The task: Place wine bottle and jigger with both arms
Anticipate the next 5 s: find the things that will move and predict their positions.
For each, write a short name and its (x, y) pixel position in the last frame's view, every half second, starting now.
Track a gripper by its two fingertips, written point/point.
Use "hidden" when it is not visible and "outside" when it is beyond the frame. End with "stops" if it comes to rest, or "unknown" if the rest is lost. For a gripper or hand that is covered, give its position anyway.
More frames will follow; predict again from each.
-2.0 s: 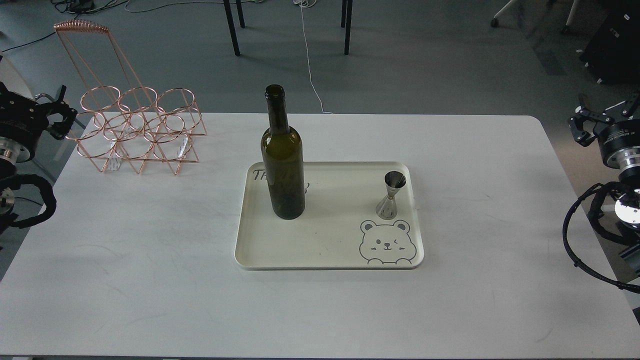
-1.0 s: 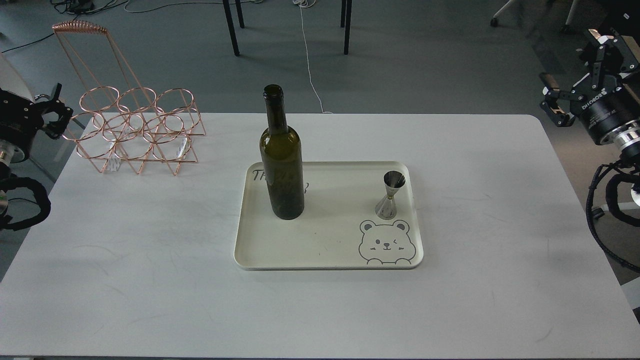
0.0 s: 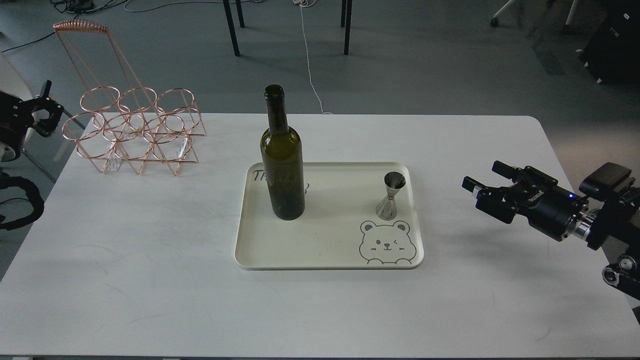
steel jigger: (391, 195) (391, 195) (391, 195) (390, 196) (411, 180) (468, 155) (523, 187) (522, 199) (518, 200) stops
robot's left gripper: outside/(42, 80) outside/(45, 79) outside/(40, 78) outside/(30, 76) outside/(30, 73) outside/(18, 61) outside/(22, 54) outside/(26, 53) outside/(25, 50) outside/(23, 44) outside/(6, 28)
robot's right gripper: (465, 181)/(492, 168) (410, 202)/(430, 185) (375, 202)/(390, 185) (379, 196)/(380, 194) (384, 186)/(385, 184) (450, 131)/(452, 130) (511, 171)/(514, 170) (509, 181)/(514, 180) (502, 191)/(517, 188) (519, 215)/(541, 210) (598, 87)/(628, 97)

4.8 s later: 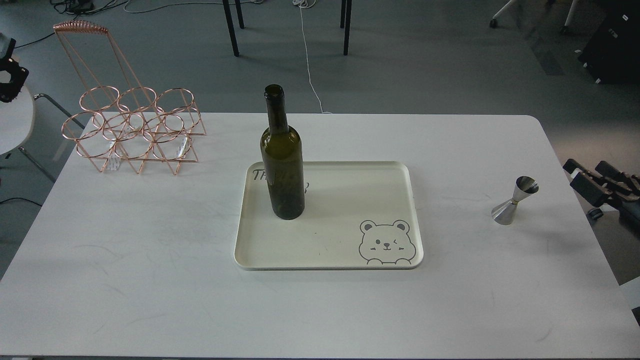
dark green wine bottle: (283, 161) (283, 161) (283, 161) (283, 161) (283, 161) (283, 161) (283, 160) (284, 158) (278, 151) (221, 98) (156, 65)
robot's left gripper: outside/(5, 38) outside/(49, 40) (170, 75)/(152, 88) (257, 138)/(229, 113) (276, 131)/(246, 107) (293, 120)/(265, 99) (288, 111)/(275, 102) (292, 100)/(277, 90) (291, 98)/(286, 95) (215, 29)/(209, 25) outside
robot's right gripper: (566, 165)/(596, 167) (601, 6)/(609, 36) outside/(597, 18) outside/(610, 9) outside/(609, 11) outside/(613, 10) outside/(613, 10) outside/(613, 10) outside/(614, 11) outside/(623, 8) outside/(619, 7)

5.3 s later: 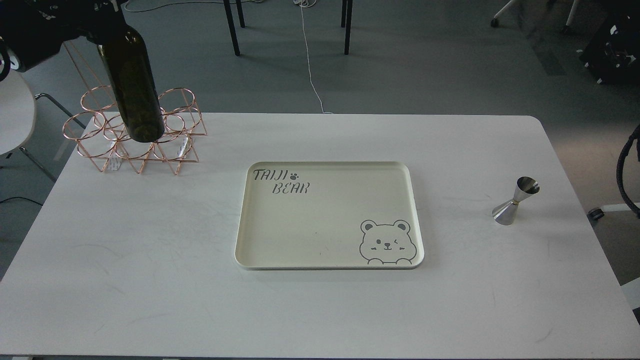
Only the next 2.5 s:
dark green wine bottle: (129, 70) (138, 81) (149, 96) (159, 111) (157, 113) (154, 113)
robot's left gripper: outside outside outside (151, 52)/(140, 48) (156, 57)/(120, 49) outside

